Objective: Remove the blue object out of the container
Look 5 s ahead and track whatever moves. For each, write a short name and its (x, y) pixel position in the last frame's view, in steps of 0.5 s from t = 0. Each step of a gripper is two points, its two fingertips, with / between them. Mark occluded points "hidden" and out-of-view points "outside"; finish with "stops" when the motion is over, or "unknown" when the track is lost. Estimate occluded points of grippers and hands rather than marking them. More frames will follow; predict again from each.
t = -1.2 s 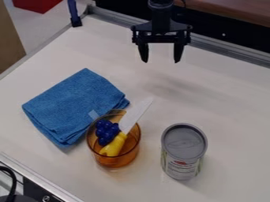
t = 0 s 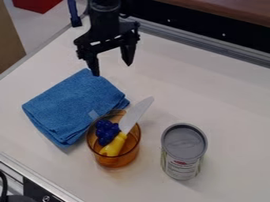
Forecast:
blue toy grapes: (107, 132) (107, 132) (107, 132) (107, 132) (110, 129) (113, 126) (113, 129) (113, 128) (117, 110) (133, 80) (147, 61)
toy knife with yellow handle: (126, 127) (126, 127) (126, 127) (126, 127) (129, 126) (132, 125) (135, 128) (135, 132) (134, 131) stops
orange transparent bowl: (113, 138) (113, 138) (113, 138) (113, 138) (116, 136) (118, 133) (117, 134) (115, 137) stops
black robot gripper: (97, 76)/(129, 66) (92, 117)/(124, 100) (102, 136)/(129, 113) (107, 146)/(130, 120) (107, 146)/(129, 121) (108, 145)/(128, 122) (107, 148)/(127, 128) (106, 146)/(128, 127) (109, 127)/(132, 109) (129, 95)/(147, 77) (146, 74)/(158, 56)

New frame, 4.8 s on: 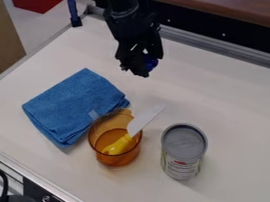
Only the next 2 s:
blue toy grapes: (147, 62) (146, 58) (142, 60) (143, 67) (143, 67)
black robot gripper: (146, 77)/(160, 58) (147, 70)/(155, 54) (144, 69)/(151, 53) (143, 68)/(153, 49) (149, 64)/(157, 46)

